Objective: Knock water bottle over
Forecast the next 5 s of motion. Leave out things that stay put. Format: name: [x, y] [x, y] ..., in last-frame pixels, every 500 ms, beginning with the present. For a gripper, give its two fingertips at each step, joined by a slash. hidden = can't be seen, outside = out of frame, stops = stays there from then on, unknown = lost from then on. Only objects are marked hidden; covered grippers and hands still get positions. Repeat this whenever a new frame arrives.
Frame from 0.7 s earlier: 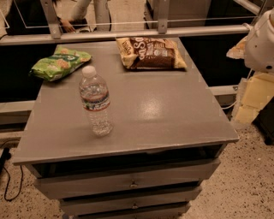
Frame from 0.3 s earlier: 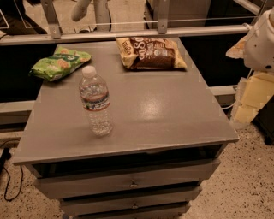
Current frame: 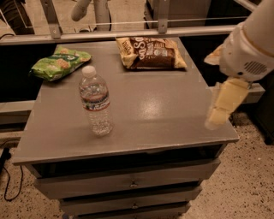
clear plastic water bottle: [96, 103] [96, 103] [96, 103] [96, 103] [96, 103] [95, 101] [85, 93] [81, 89] [93, 99] [94, 101] [94, 101]
robot gripper with yellow fingers: [211, 126]/[205, 61] [164, 132]/[164, 73] [128, 135]/[134, 78] [102, 135]/[113, 80] [86, 131]/[103, 79] [81, 121]/[100, 74] [80, 108]/[98, 65] [83, 96]/[101, 55] [92, 88]/[109, 48] [113, 85]/[125, 42] [141, 82]/[146, 33]

